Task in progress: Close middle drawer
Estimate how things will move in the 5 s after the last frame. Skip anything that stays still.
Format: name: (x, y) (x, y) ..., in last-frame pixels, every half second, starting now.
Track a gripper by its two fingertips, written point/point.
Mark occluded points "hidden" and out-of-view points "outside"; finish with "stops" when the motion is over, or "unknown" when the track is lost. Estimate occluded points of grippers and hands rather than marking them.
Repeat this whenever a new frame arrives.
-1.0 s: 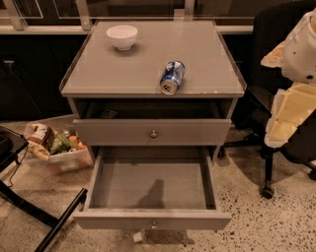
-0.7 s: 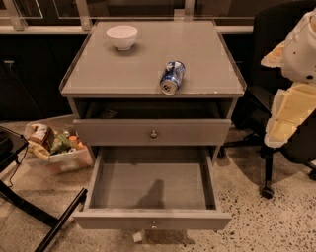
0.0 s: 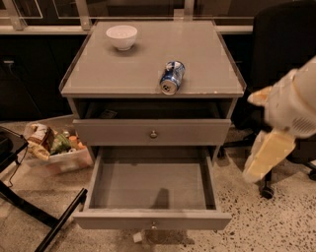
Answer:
gray drawer with metal knob: (153, 187) (153, 187) (153, 187) (153, 187) (153, 187) (153, 187) (153, 186) (153, 186) (154, 185) (154, 182) (154, 178)
robot gripper: (248, 99)/(248, 179) (219, 144)/(213, 220) (206, 162)/(198, 234) (205, 170)/(197, 233) (205, 194)/(197, 232) (205, 210)/(197, 231) (205, 211)/(197, 229) (205, 213)/(197, 228) (205, 213)/(196, 226) (201, 211)/(193, 228) (196, 210)/(189, 240)

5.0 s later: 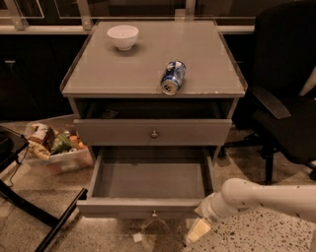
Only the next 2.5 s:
gray drawer with metal knob: (154, 178) (154, 165) (155, 159) (155, 156) (155, 154) (155, 149)
robot gripper: (196, 210)/(189, 240) (199, 189)/(190, 226) (199, 180)/(189, 218) (198, 178)/(188, 214) (196, 175)/(187, 209) (193, 164)/(185, 198)

